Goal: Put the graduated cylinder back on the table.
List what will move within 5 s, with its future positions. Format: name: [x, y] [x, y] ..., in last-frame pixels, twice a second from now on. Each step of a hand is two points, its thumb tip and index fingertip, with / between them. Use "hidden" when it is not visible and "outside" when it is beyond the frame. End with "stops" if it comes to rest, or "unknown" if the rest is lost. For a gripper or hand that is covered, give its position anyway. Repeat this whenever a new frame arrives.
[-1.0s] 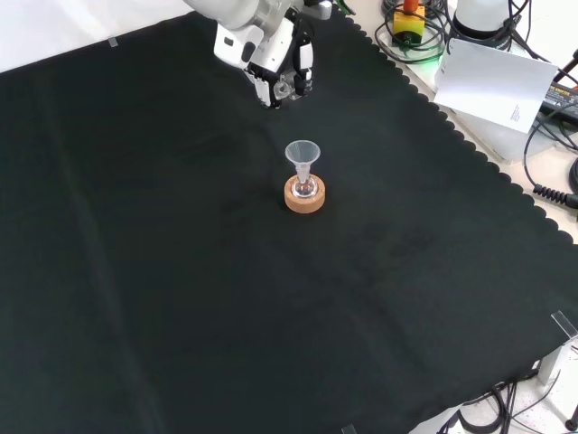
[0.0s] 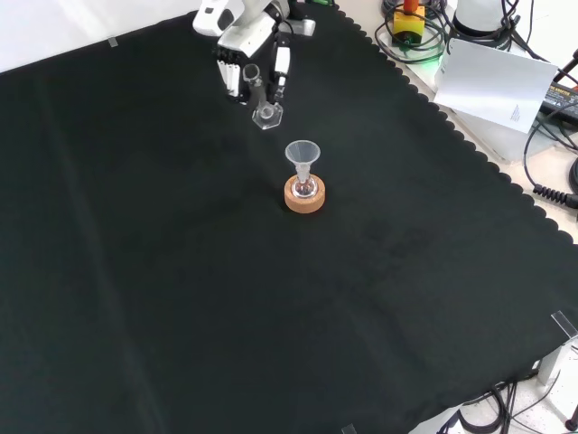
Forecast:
clear graduated cylinder: [259, 95] [250, 112] [246, 128] [243, 136] [240, 143] [238, 149] [235, 151] [237, 153] [237, 151] [234, 152] [231, 154]
white robot hand: [273, 101]/[247, 102] [262, 120]/[237, 120] [257, 136]/[234, 137] [254, 145]/[231, 144] [251, 151]/[228, 150] [248, 157]/[226, 156] [246, 159]/[223, 157] [247, 161]/[224, 159] [248, 158]/[223, 158] [247, 156]/[216, 158] [245, 153]/[206, 159]

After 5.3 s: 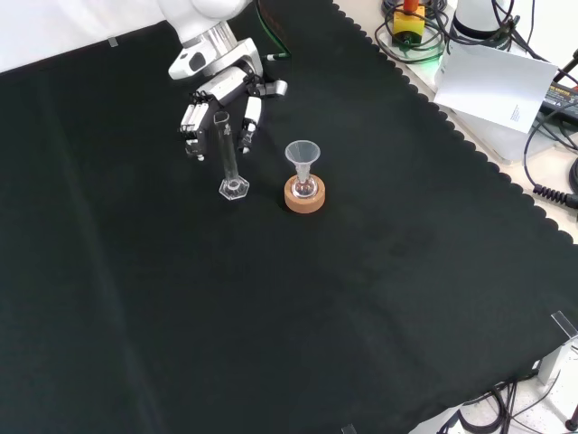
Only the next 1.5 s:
white robot hand: [244, 152]/[201, 159] [245, 129]/[195, 131] [246, 105]/[190, 104] [247, 87]/[185, 81]

